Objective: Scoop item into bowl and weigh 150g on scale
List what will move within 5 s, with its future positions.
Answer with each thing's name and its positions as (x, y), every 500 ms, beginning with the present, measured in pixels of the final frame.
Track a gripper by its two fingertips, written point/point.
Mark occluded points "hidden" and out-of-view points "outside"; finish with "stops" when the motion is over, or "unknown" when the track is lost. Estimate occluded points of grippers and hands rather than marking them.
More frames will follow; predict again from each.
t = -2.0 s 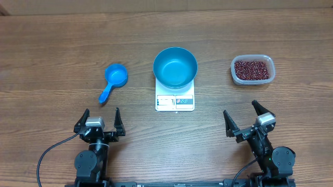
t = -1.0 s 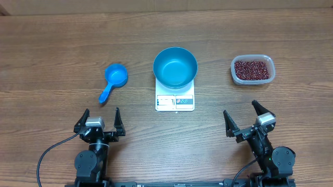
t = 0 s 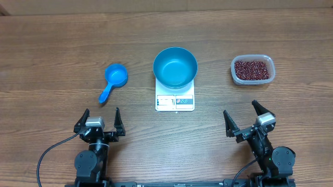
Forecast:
robot's left gripper: (90, 110)/(117, 109) (90, 110)/(117, 109) (90, 110)/(117, 109) (90, 110)/(117, 109) (90, 110)/(117, 109) (89, 109)/(117, 108) (88, 108)/(117, 107) (73, 103)/(106, 101) (80, 75)/(112, 74) (103, 61)/(130, 61) (117, 66)/(118, 65)

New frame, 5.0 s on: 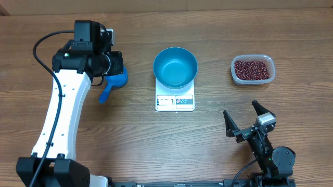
robot's left gripper: (117, 66)/(118, 65) (114, 69)/(114, 69) (114, 72)/(114, 72) (109, 76)/(113, 75) (101, 80)/(120, 76) (104, 96)/(129, 93) (117, 92)/(118, 92) (104, 82)/(119, 82) (109, 94)/(122, 95) (111, 93)/(124, 94) (109, 93)/(124, 92)

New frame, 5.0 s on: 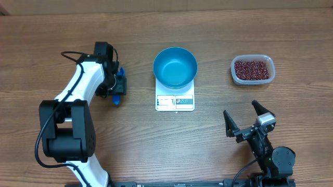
blue measuring scoop: (114, 81) (113, 78) (116, 76) (117, 76) (117, 75) (117, 75) (117, 75) (117, 75) (117, 75) (117, 67) (117, 39)
robot's left gripper: (109, 93)/(124, 92) (109, 84)/(121, 82) (113, 83)/(121, 82) (114, 83)/(121, 81) (115, 83)/(124, 81) (115, 83)/(124, 81) (116, 84)/(123, 82) (116, 83)/(123, 82) (118, 83)/(122, 83) (117, 78)/(120, 77) (123, 45)/(125, 44)

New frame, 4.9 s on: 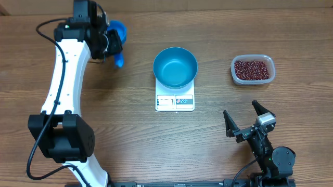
blue measuring scoop: (116, 38) (123, 41) (131, 44) (133, 39) (145, 14) (160, 5) (179, 1) (187, 1) (187, 1) (191, 5) (197, 10)
robot's left gripper: (119, 50)/(121, 49) (132, 44)/(133, 42) (139, 50)/(139, 50) (143, 46)/(143, 46) (154, 22)/(154, 22) (166, 12)/(166, 12) (192, 2)/(192, 2) (197, 2)/(197, 2) (197, 2)/(197, 2) (195, 4)/outside (184, 4)/(191, 3)
robot's right gripper: (226, 111)/(252, 101) (226, 111)/(252, 101) (226, 111)/(252, 101) (222, 114)/(247, 101) (232, 105)/(257, 93) (221, 53)/(239, 41) (199, 28)/(200, 26) (190, 21)/(190, 21) (191, 17)/(192, 17) (191, 18)/(191, 18) (193, 30)/(193, 30)

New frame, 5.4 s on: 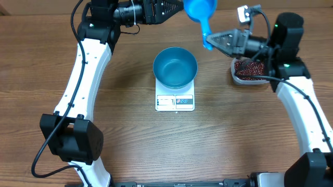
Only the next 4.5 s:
blue measuring scoop: (202, 15) (246, 49) (262, 64) (265, 70) stops
robot's left gripper: (171, 7)/(181, 5) (157, 14)/(168, 11) (155, 18)/(168, 14) (155, 18)/(168, 15) (155, 18)/(168, 15) (155, 18)/(168, 15) (155, 19)/(168, 16) stops
robot's right gripper: (211, 41)/(211, 41) (249, 74)/(249, 74) (261, 83)/(261, 83) (264, 82)/(267, 85) (266, 76)/(276, 89) (276, 79)/(289, 96) (273, 91)/(281, 111) (264, 89)/(267, 99) (268, 81)/(268, 91) (267, 84)/(266, 97)

